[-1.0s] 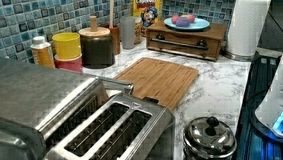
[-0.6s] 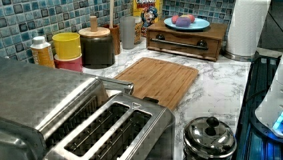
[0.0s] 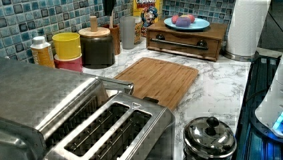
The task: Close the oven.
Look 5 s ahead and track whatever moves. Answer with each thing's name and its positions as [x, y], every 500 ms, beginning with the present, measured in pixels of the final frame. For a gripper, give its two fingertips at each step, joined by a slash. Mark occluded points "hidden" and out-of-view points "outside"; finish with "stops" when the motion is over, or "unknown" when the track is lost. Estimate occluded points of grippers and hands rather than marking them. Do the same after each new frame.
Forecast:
toaster oven door with metal handle: [92, 88] [92, 88] [92, 88] [92, 88] [92, 88] [92, 88] [92, 87] [92, 86] [89, 82] [83, 77] [75, 73]
black robot gripper: [107, 15]/[109, 15] [95, 38]/[98, 38] [99, 57]/[101, 56] [102, 76]/[105, 75] [100, 82]/[103, 80] [100, 84]/[103, 81] [101, 84]/[104, 82] [101, 82]/[104, 80] [98, 73]/[101, 71] [82, 65]/[85, 63] [63, 58]/[66, 57]

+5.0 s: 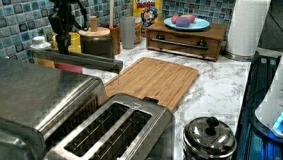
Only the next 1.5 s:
toaster oven door with metal handle: [75, 73] [67, 72] [64, 72] [61, 72]
black robot gripper: [63, 58]/[66, 57] [53, 56]/[57, 55] [48, 37]/[52, 35] [43, 17]/[46, 16]

